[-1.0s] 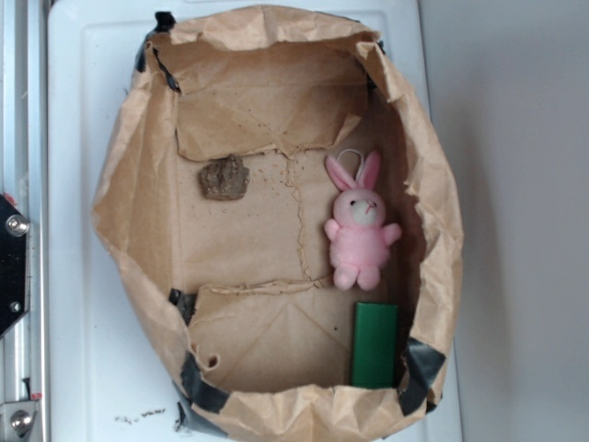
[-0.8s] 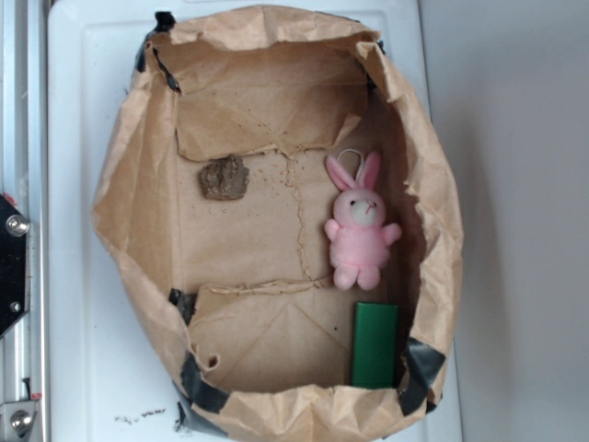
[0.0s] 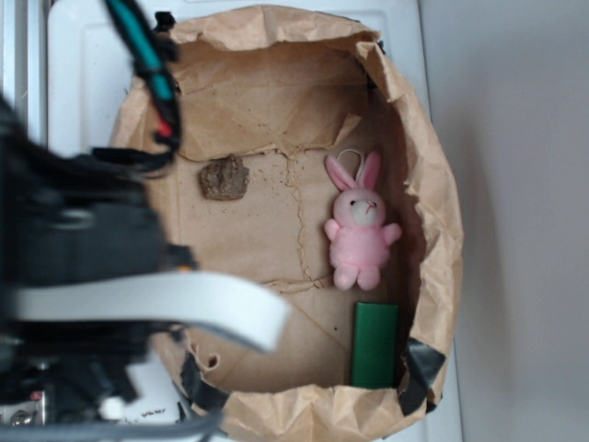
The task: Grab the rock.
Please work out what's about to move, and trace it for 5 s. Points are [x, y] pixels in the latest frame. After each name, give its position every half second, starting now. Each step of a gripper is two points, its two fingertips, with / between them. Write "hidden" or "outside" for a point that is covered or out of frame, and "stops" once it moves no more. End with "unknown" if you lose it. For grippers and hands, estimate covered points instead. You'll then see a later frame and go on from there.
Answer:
black robot gripper: [23, 382]/[37, 216] [205, 313]/[207, 159] [256, 272]/[252, 134] [250, 272]/[246, 137] [248, 272]/[245, 140] [247, 246]/[245, 124] [232, 234]/[233, 118] [196, 243]/[205, 126] [190, 249]/[199, 131] [214, 247]/[220, 130] [235, 248]/[238, 135]

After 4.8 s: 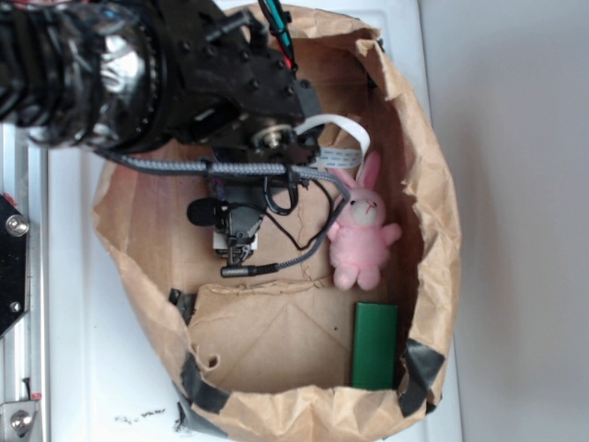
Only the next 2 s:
black robot gripper: [234, 245]/[237, 129] [236, 252]/[239, 144] [233, 227]/[235, 164] [239, 215]/[239, 171] [253, 223]/[251, 169]

